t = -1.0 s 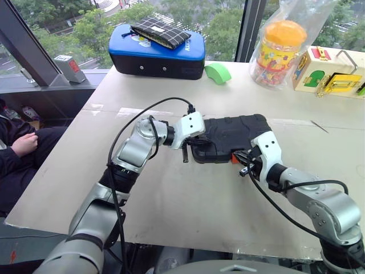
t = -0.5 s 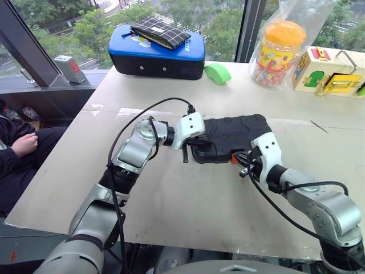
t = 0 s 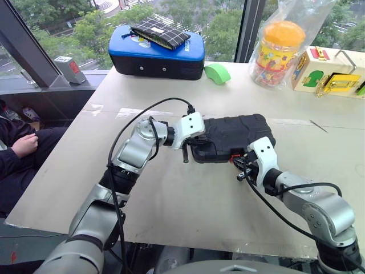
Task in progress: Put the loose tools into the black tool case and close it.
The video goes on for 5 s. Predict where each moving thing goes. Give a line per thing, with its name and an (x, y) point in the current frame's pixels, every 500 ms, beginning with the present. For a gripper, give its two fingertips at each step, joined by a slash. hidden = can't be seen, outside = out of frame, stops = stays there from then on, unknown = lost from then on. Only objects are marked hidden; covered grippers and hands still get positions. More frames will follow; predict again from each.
left gripper: (211, 143)/(212, 140) (213, 143)/(213, 140) (213, 142)/(213, 140) (213, 142)/(214, 139) (214, 142)/(215, 140) (216, 142)/(217, 141) (217, 143)/(218, 141) (217, 142)/(218, 141) (216, 143)/(216, 142) (214, 148)/(214, 145) (203, 160)/(199, 148)
right gripper: (232, 160)/(234, 158) (235, 168)/(237, 167) (234, 165)/(236, 163) (233, 163)/(236, 162) (238, 162)/(241, 160) (238, 165)/(240, 163) (237, 166)/(239, 164) (237, 163)/(239, 161) (237, 162)/(239, 161) (240, 165)/(244, 161) (258, 181)/(270, 168)

